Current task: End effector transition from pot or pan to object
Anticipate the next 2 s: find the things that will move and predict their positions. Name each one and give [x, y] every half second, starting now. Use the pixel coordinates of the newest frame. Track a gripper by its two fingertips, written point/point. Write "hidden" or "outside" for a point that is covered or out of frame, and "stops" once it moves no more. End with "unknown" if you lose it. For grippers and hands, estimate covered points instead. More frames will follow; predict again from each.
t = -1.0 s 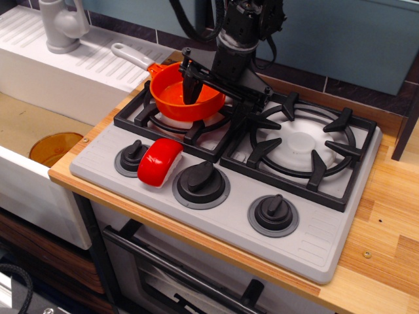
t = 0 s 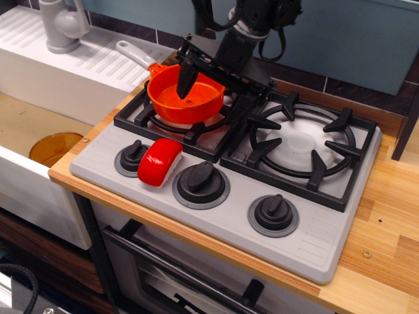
black gripper: [181, 98]/[229, 124] [163, 91]/[213, 122] [124, 75]/[176, 115] [134, 103]/[183, 136] [143, 130]/[189, 158]

